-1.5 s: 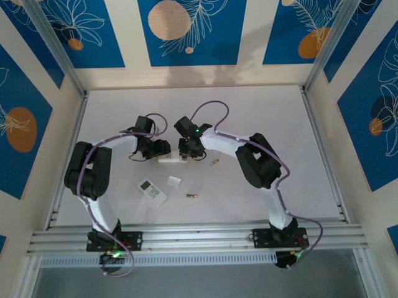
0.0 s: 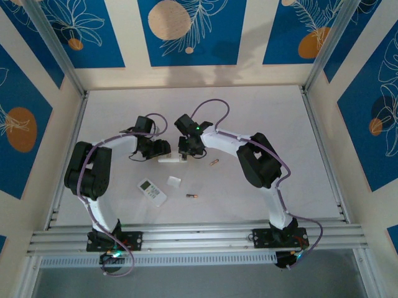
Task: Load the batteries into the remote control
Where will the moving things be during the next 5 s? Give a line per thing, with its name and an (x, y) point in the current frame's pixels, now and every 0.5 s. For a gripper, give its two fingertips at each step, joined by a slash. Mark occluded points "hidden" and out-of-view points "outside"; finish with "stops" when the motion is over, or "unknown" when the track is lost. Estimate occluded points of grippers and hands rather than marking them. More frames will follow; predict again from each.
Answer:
robot's right gripper: (185, 152)/(187, 152) (185, 153)/(187, 153) (185, 154)/(186, 155) (184, 155)/(185, 156) (181, 152)/(182, 153) (184, 151)/(186, 151) (186, 153)/(187, 153) (186, 155)/(187, 155) (186, 156)/(187, 156) (187, 157)/(189, 157) (193, 156)/(200, 157)

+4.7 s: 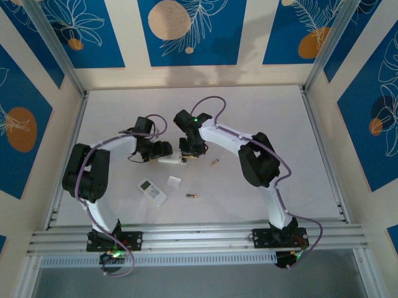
white battery cover: (174, 182) (174, 182) hidden hidden hidden hidden (199, 133) (206, 136) hidden hidden hidden
robot's left gripper: (157, 157)/(171, 154) (159, 158)/(178, 159) (163, 181)/(183, 188) (168, 181)/(179, 184) (183, 143)/(191, 150) (195, 130)/(201, 140) (196, 130)/(202, 141) (176, 117)/(195, 137) (146, 130)/(166, 133) (147, 131)/(167, 133) (151, 135)/(170, 137)
robot's right gripper: (187, 156)/(191, 156) (199, 154)/(212, 157) (201, 151)/(216, 155) (204, 150)/(218, 155) (207, 131)/(221, 133) (199, 133)/(208, 132) (198, 134)/(202, 134) (209, 136)/(210, 135) (204, 169)/(204, 167) (208, 186)/(206, 180) (200, 172)/(209, 163)

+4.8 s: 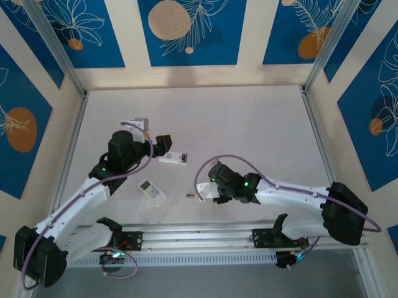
white battery cover: hidden hidden hidden (206, 190) (206, 190) (196, 172) (186, 153) hidden hidden (184, 160) (184, 160)
robot's left gripper: (149, 133)/(168, 135) (153, 141)/(173, 145) (154, 145)/(173, 148) (154, 145)/(174, 149) (154, 145)/(173, 148) (149, 142)/(168, 144) (147, 141)/(167, 143) (147, 142)/(166, 143) (146, 143)/(166, 144) (146, 145)/(165, 145) (150, 153)/(168, 149)
robot's right gripper: (213, 192)/(211, 181) (199, 181)/(215, 178) (197, 188)/(211, 186) (199, 188)/(212, 186) (201, 189)/(213, 186) (196, 166)/(204, 160) (185, 156)/(189, 149) (184, 161)/(187, 153) (183, 164)/(186, 154) (182, 158)/(188, 148) (188, 156)/(198, 156)

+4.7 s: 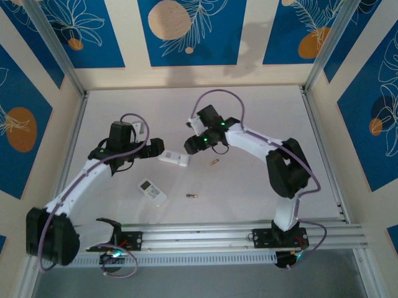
robot's left gripper: (142, 148)/(162, 145) (149, 157)/(167, 153) (155, 157)/(167, 154) stops
robot's right gripper: (187, 150)/(197, 144) (185, 159)/(195, 159) (185, 156)/(192, 157) (185, 155)/(191, 156) (185, 154)/(192, 155) (188, 155)/(197, 158) (185, 156)/(191, 158) (187, 153)/(191, 155) (183, 149)/(195, 148) (186, 167)/(189, 151) (183, 164)/(184, 150)

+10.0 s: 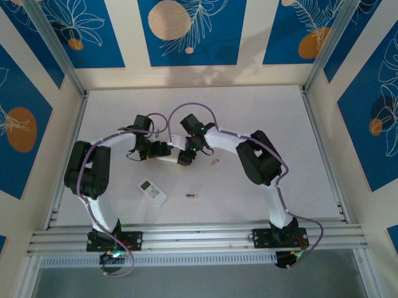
robot's right gripper: (179, 162)/(181, 151) (179, 163)/(181, 151) (178, 157)/(182, 145) (180, 150)/(190, 145) (181, 156)/(189, 154) (182, 157)/(188, 156) (176, 156)/(183, 156) (175, 155)/(184, 155) (179, 153)/(185, 153) (180, 155)/(184, 155) (179, 156)/(180, 156)

